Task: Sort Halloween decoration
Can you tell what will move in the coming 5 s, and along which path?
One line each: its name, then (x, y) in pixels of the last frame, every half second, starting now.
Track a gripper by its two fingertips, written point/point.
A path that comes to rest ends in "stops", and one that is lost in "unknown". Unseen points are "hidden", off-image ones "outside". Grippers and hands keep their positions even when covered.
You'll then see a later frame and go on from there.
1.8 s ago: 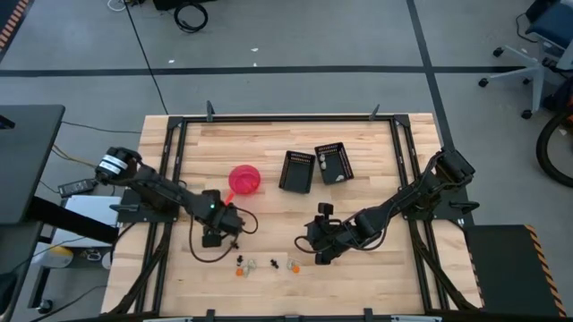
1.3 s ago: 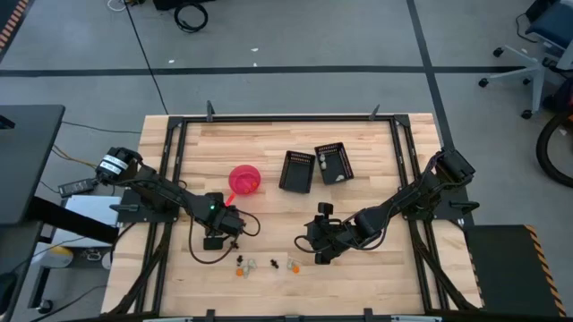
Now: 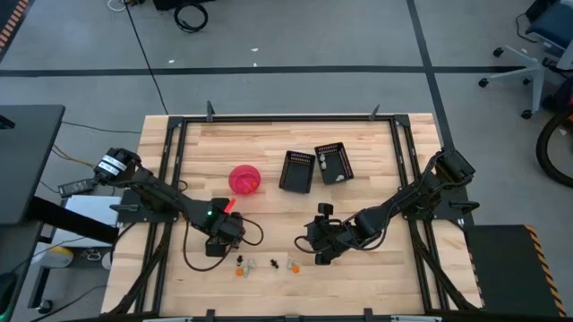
robot's left gripper: (225, 226)/(224, 235) (228, 228)/(227, 237) (228, 230)/(227, 235) (228, 227)/(227, 231) (243, 194)/(244, 198) (248, 177)/(250, 181) (248, 178)/(249, 183) (254, 177)/(256, 187) (249, 233)/(246, 243) (236, 223)/(234, 233) (231, 217)/(230, 226)

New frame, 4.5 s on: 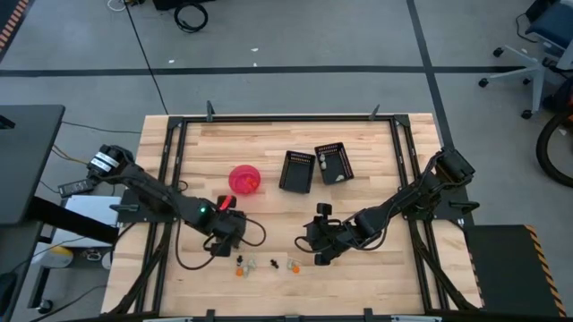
small black figurine: hidden hidden hidden hidden (234, 217) hidden hidden hidden hidden hidden (293, 172)
robot's left gripper: (236, 223)/(234, 233) (231, 217)/(230, 226) (231, 222)/(231, 224) (242, 219)/(242, 220) (271, 209)/(271, 210) (288, 189)/(288, 190) (294, 176)/(294, 177) (294, 181)/(294, 183) (293, 179)/(294, 180) (294, 175)/(296, 181) (273, 216)/(271, 224)
robot's right gripper: (303, 238)/(304, 226) (303, 238)/(304, 227) (303, 238)/(304, 227) (306, 237)/(307, 225) (311, 231)/(313, 220) (308, 228)/(310, 216) (308, 229)/(310, 217) (311, 219)/(315, 208) (319, 209)/(324, 200) stops

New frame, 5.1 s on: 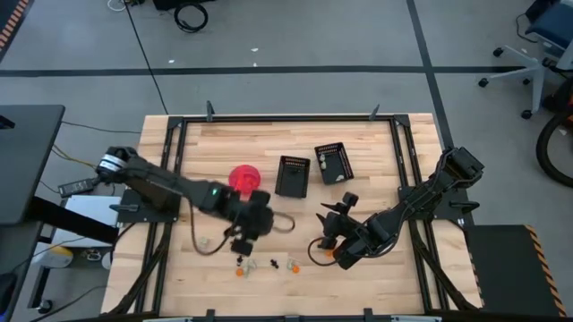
small black figurine: (274, 264) (274, 264) hidden hidden hidden hidden hidden hidden (299, 191) stops
robot's left gripper: (268, 227)/(265, 235) (271, 252)/(270, 260) (276, 258)/(273, 266) (273, 265)/(273, 265) (276, 251)/(276, 251) (285, 207)/(285, 208) (292, 179)/(292, 181) (293, 179)/(294, 186) (267, 224)/(265, 232) (246, 238)/(244, 246) (261, 263)/(257, 271)

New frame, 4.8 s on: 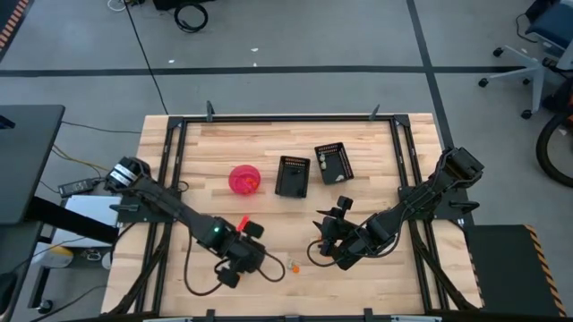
robot's left gripper: (256, 257)/(252, 265) (262, 263)/(258, 271) (257, 259)/(252, 269) (255, 256)/(250, 265) (254, 257)/(251, 262) (263, 237)/(262, 242) (290, 222)/(289, 227) (315, 186)/(315, 191) (334, 167)/(335, 172) (331, 162)/(333, 167) (331, 162)/(334, 171)
robot's right gripper: (314, 221)/(317, 211) (314, 221)/(317, 212) (314, 221)/(317, 212) (314, 221)/(317, 212) (314, 221)/(317, 211) (316, 216)/(320, 206) (333, 207)/(338, 199) (351, 196)/(358, 189) stops

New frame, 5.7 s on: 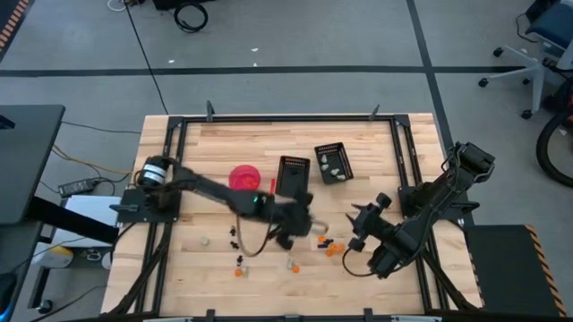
robot's left gripper: (314, 217)/(310, 225) (280, 247)/(277, 255) (293, 258)/(292, 267) (303, 255)/(302, 264) (301, 257)/(301, 266) (298, 255)/(298, 265) stops
robot's right gripper: (346, 214)/(352, 205) (320, 239)/(321, 228) (320, 250)/(320, 239) (321, 246)/(323, 235) (318, 240)/(322, 229) (320, 239)/(323, 230) (322, 239)/(324, 232) (324, 233)/(325, 230) (332, 238)/(330, 232) (346, 247)/(339, 238) (348, 253)/(340, 243)

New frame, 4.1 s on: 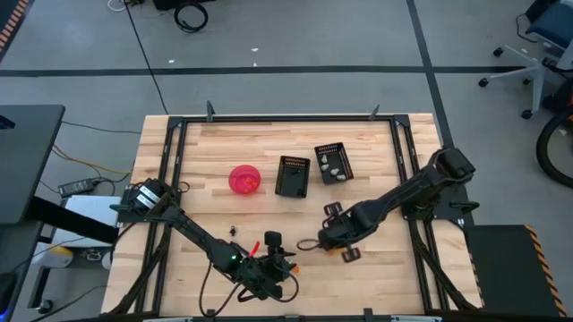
small orange pumpkin: (340, 248) hidden hidden hidden hidden hidden hidden (278, 197) (262, 189) hidden hidden
robot's left gripper: (296, 255)/(296, 264) (296, 254)/(296, 264) (296, 254)/(296, 263) (296, 252)/(296, 262) (294, 252)/(295, 261) (287, 248)/(288, 256) (282, 248)/(282, 257) (256, 229)/(258, 237) (245, 216)/(248, 224) (238, 214)/(242, 221) (237, 214)/(241, 221)
robot's right gripper: (335, 240)/(332, 234) (349, 251)/(340, 241) (346, 254)/(339, 244) (344, 253)/(339, 245) (341, 251)/(338, 246) (341, 247)/(338, 242) (326, 227)/(323, 222) (289, 210)/(287, 204) (258, 192)/(257, 186) (240, 183)/(241, 177) (247, 182)/(248, 177)

